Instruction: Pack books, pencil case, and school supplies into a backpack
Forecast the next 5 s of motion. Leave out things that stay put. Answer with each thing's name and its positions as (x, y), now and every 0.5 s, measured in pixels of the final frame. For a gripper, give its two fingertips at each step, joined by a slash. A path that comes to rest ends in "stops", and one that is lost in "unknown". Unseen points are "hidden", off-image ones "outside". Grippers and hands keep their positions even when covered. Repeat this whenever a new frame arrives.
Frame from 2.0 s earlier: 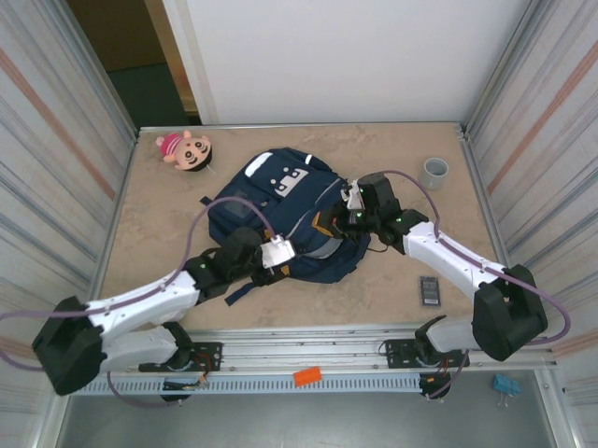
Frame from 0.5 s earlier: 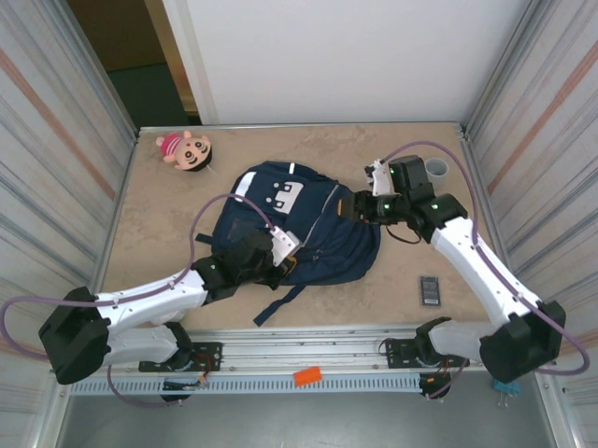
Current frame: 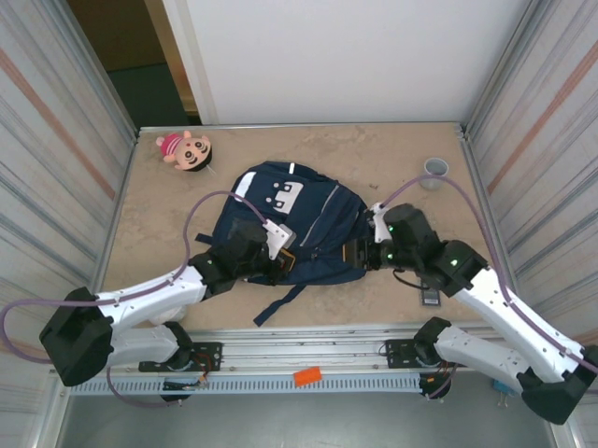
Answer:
robot's left gripper: (293, 255)/(294, 255) (297, 254)/(298, 254) (300, 249)/(301, 250) (298, 244)/(299, 244) (275, 246)/(287, 252) (232, 277)/(250, 269) (235, 253)/(249, 241) (246, 241)/(258, 229) (260, 251)/(263, 246) (249, 241)/(250, 240) (240, 242)/(245, 235)
robot's right gripper: (345, 249)/(356, 248) (310, 262)/(324, 259) (321, 248)/(326, 248) (339, 239)/(341, 239) (330, 257)/(332, 256) (312, 279)/(313, 278) (285, 283)/(286, 283) (268, 277)/(270, 276) (268, 277)/(269, 276) (293, 272)/(294, 272) (306, 269)/(308, 269)

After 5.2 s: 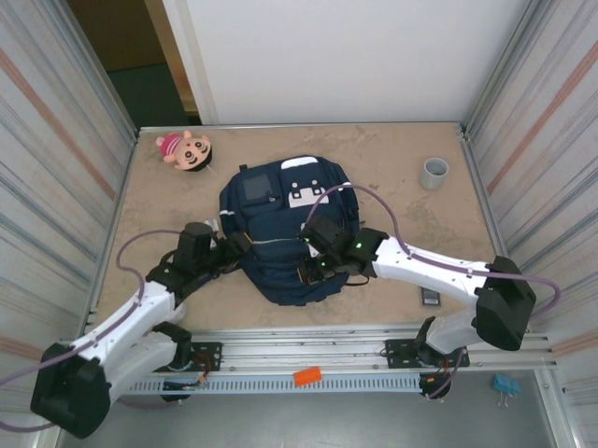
navy blue backpack: (291, 228) (291, 228) (295, 226) (300, 225) (304, 224) (294, 227) (282, 225) stops
robot's left gripper: (241, 248)/(250, 239) (245, 265)/(253, 255) (248, 229)/(249, 228) (251, 241)/(258, 231) (263, 242)/(264, 240) (245, 238)/(245, 237) (238, 246)/(243, 240) (235, 221)/(252, 225) (289, 236)/(295, 258) (291, 243)/(291, 245) (287, 247)/(287, 248)
robot's right gripper: (302, 274)/(304, 274) (295, 279)/(297, 279) (274, 269)/(275, 269) (270, 264)/(271, 264) (272, 263)/(273, 263) (311, 258)/(312, 258) (321, 251)/(322, 251) (320, 251)/(321, 251) (318, 250)/(319, 250) (325, 243)/(326, 243) (331, 229)/(332, 229)

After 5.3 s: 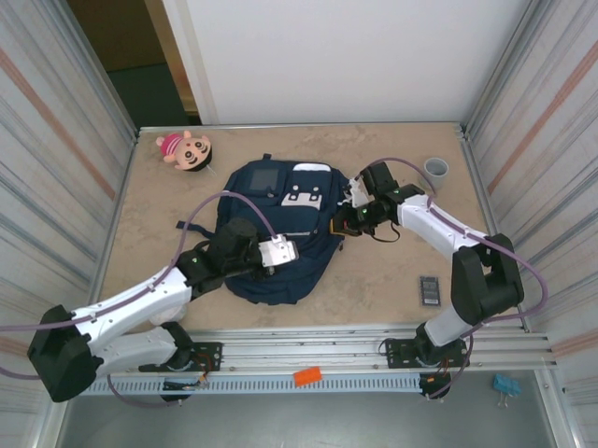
robot's left gripper: (287, 248)/(287, 250) (267, 240)/(275, 261) (264, 237)/(270, 257) (265, 244)/(265, 244) (261, 243)/(261, 244) stops
robot's right gripper: (334, 228)/(335, 228) (357, 213)/(369, 214) (361, 212)/(384, 205) (352, 229)/(368, 213) (329, 231)/(334, 213) (319, 238)/(321, 226) (321, 237)/(322, 231) (320, 246)/(321, 236) (320, 245)/(323, 230) (320, 247)/(322, 235) (325, 239)/(329, 223)

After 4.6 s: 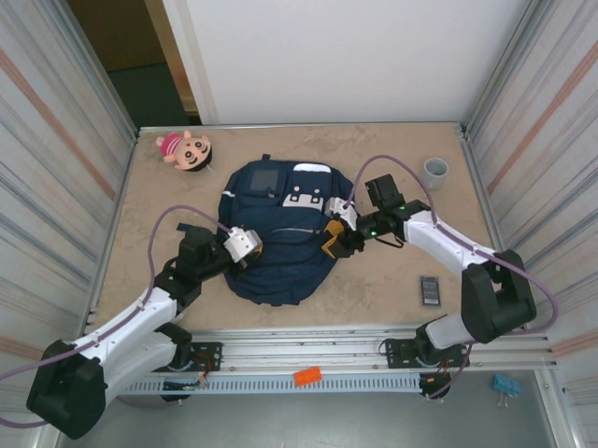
navy blue backpack: (284, 230) (284, 230) (284, 231) (284, 231) (284, 229) (286, 227) (290, 225) (294, 223) (298, 222) (302, 221) (306, 220)
robot's left gripper: (260, 240)/(260, 241) (260, 240)/(260, 241) (259, 240)/(259, 241) (259, 240)/(259, 241) (258, 238)/(258, 238) (256, 227)/(257, 228) (270, 227)/(270, 227) (283, 231)/(284, 232) (248, 211)/(264, 208) (258, 232)/(265, 228) (273, 230)/(275, 228)
robot's right gripper: (323, 247)/(325, 233) (321, 237)/(325, 221) (317, 245)/(319, 235) (315, 247)/(316, 237) (318, 237)/(318, 236) (319, 224)/(320, 223) (313, 232)/(314, 232) (301, 239)/(302, 239) (323, 241)/(325, 241) (325, 242)/(327, 242) (318, 248)/(319, 247)

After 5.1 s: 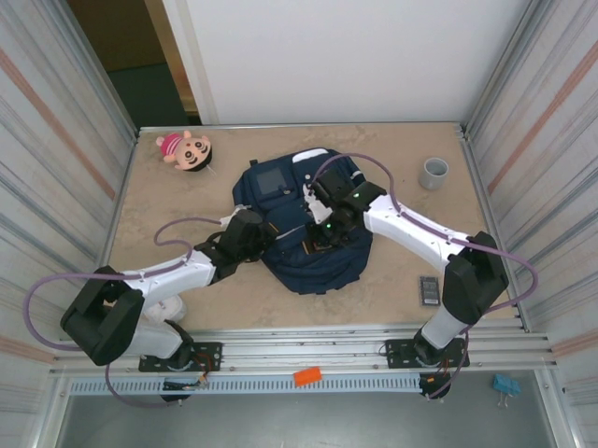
robot's left gripper: (273, 229)/(274, 228) (271, 226)/(272, 225) (270, 225)/(271, 224) (269, 227)/(274, 222) (280, 248)/(293, 244) (294, 242)/(305, 240) (300, 243)/(302, 242) (279, 244)/(280, 243) (287, 246)/(288, 246) (276, 229)/(276, 229) (256, 219)/(271, 215)
robot's right gripper: (307, 250)/(309, 250) (287, 253)/(299, 253) (316, 225)/(328, 235) (320, 218)/(322, 220) (320, 216)/(321, 218) (316, 214)/(318, 216) (317, 215)/(318, 217) (327, 211)/(329, 213) (302, 221)/(310, 229) (312, 210)/(314, 212) (317, 200)/(319, 202)

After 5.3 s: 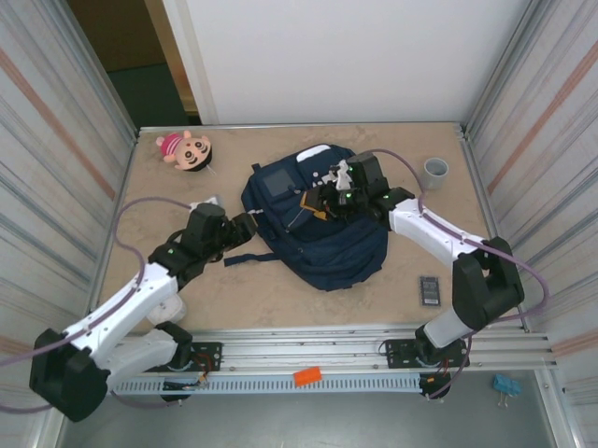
small black calculator: (430, 290) (430, 290) (430, 290) (427, 290) (423, 289) (420, 288) (415, 291) (409, 293) stops
robot's left gripper: (231, 228)/(250, 219) (223, 249)/(244, 235) (230, 248)/(249, 234) (236, 253)/(255, 240) (241, 251)/(260, 239) stops
robot's right gripper: (302, 202)/(308, 208) (344, 217)/(362, 227) (416, 247)/(436, 265) (414, 262)/(431, 280) (409, 259)/(430, 275) (416, 259)/(433, 281) (402, 271)/(421, 292) (396, 289)/(419, 304) (398, 287)/(420, 298) (391, 289)/(411, 300) (391, 286)/(414, 297)

